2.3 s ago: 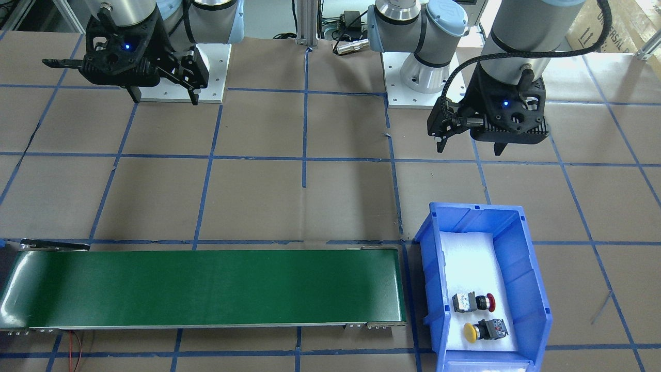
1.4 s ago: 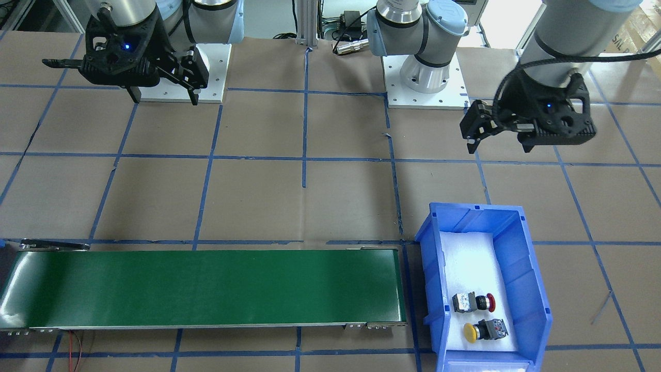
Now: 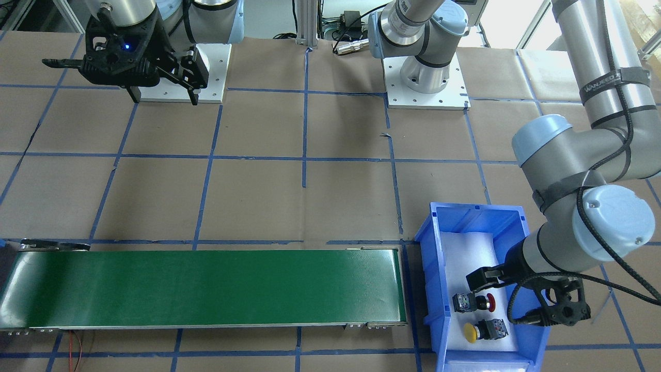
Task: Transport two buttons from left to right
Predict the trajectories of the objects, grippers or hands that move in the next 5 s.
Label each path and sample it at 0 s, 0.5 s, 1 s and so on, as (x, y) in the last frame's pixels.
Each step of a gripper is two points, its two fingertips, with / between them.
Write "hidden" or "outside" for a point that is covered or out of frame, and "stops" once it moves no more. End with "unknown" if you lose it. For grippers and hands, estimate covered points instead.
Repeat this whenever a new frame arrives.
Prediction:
red push button: (474, 303) (474, 303) (474, 303) (474, 303) (474, 303) (474, 303) (474, 303) (474, 303) (474, 303) (456, 290) (434, 275)
robot's left gripper: (520, 279)/(477, 286) (507, 289)/(468, 294) (503, 300)/(464, 299) (500, 304)/(461, 300) (495, 303)/(457, 300) (495, 303)/(457, 300) (495, 303)/(456, 300) (492, 305)/(453, 301) (490, 307)/(454, 304) (501, 302)/(466, 299) (511, 268)/(471, 267)

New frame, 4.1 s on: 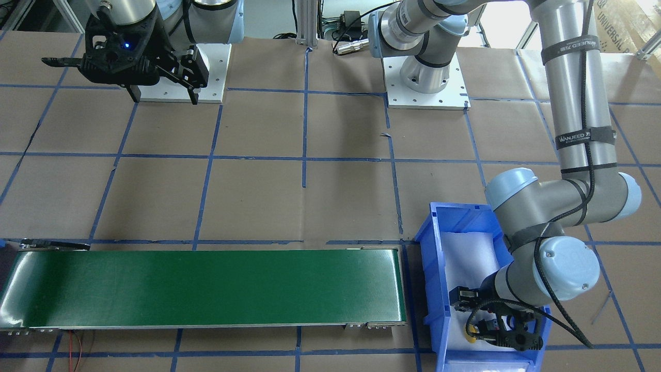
red push button: (474, 303) (452, 288) (431, 272) (409, 257) hidden hidden (345, 288) (338, 289) (331, 291) (324, 291) (317, 291)
robot's left gripper: (489, 307)/(456, 304) (504, 298)/(468, 295) (504, 263)/(463, 263) (430, 254)/(389, 256) (381, 286)/(344, 287) (374, 290)/(337, 290) (385, 283)/(341, 284) (454, 280)/(408, 284) (527, 282)/(481, 288) (529, 304)/(486, 311) (520, 315)/(481, 321)
robot's right gripper: (194, 100)/(141, 98) (194, 101)/(141, 98) (194, 101)/(141, 98) (194, 101)/(141, 98) (194, 101)/(141, 98) (194, 101)/(141, 98) (194, 100)/(141, 98) (194, 101)/(141, 99) (194, 104)/(141, 101) (195, 111)/(140, 118) (200, 106)/(148, 121)

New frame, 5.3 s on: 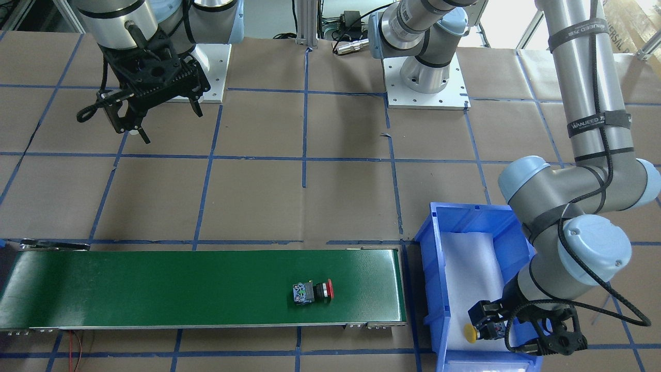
red push button: (313, 291) (307, 292) (300, 292) (294, 293) (288, 293) (282, 294) (273, 296) (261, 300) (249, 303) (208, 305) (170, 306)
robot's left gripper: (517, 318)/(478, 323) (513, 321)/(475, 327) (510, 324)/(472, 329) (509, 327)/(471, 332) (510, 327)/(469, 332) (504, 327)/(464, 332) (504, 327)/(464, 332) (505, 327)/(465, 332) (504, 328)/(465, 333) (501, 331)/(468, 335) (519, 311)/(482, 315)
robot's right gripper: (198, 115)/(150, 139) (203, 140)/(179, 178) (217, 178)/(208, 221) (238, 227)/(234, 273) (249, 249)/(247, 295) (259, 264)/(258, 309) (260, 273)/(260, 315) (255, 286)/(256, 306) (229, 295)/(227, 316) (179, 293)/(163, 315) (114, 261)/(87, 272)

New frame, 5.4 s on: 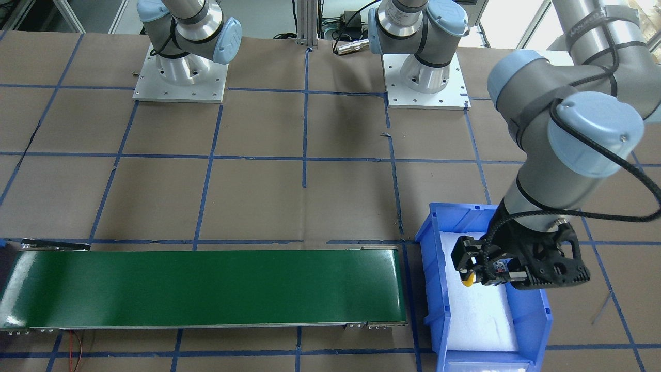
yellow push button: (485, 273) (441, 283) (397, 293) (365, 298) (363, 289) (356, 289) (349, 289) (342, 289) (336, 289) (330, 289) (324, 289)
robot's left gripper: (509, 276)/(468, 279) (435, 281)/(395, 283) (394, 298)/(357, 299) (381, 299)/(345, 300) (390, 284)/(347, 285) (426, 269)/(380, 272) (473, 226)/(425, 227) (495, 173)/(447, 173) (499, 163)/(450, 162) (519, 165)/(470, 163) (523, 165)/(473, 162)

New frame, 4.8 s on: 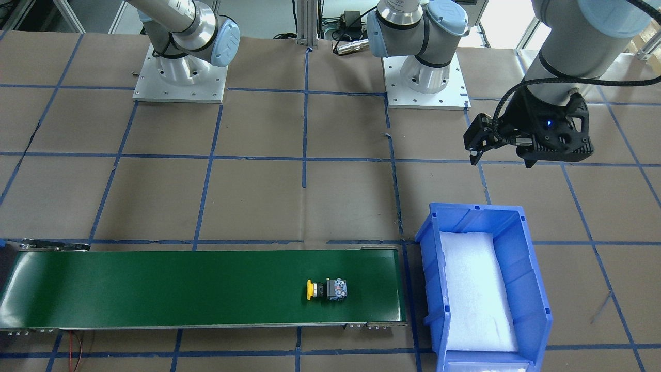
yellow push button: (326, 289) (322, 289) (316, 289) (309, 290) (302, 290) (296, 290) (290, 290) (284, 290) (279, 290) (274, 291) (268, 291)
robot's right gripper: outside (34, 232)/outside (91, 195)/(31, 202) (110, 183)/(53, 186) (132, 178)/(75, 178) (174, 180)/(118, 184) (205, 179)/(153, 202) (214, 176)/(180, 213) (215, 191)/(195, 233) (250, 241)/(238, 285) (260, 265)/(250, 310)

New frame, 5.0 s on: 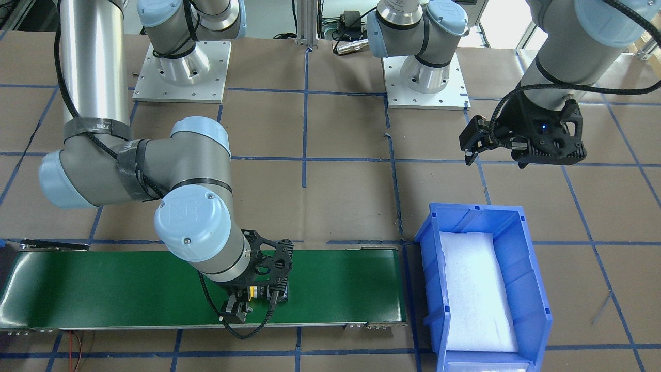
yellow push button: (268, 291) (264, 293) (261, 294) (235, 295) (154, 292) (72, 289) hidden hidden hidden hidden hidden
robot's right gripper: (260, 265)/(250, 310) (264, 267)/(255, 311) (263, 271)/(256, 307) (256, 283)/(253, 303) (220, 291)/(212, 312) (97, 289)/(75, 307) outside outside outside outside outside

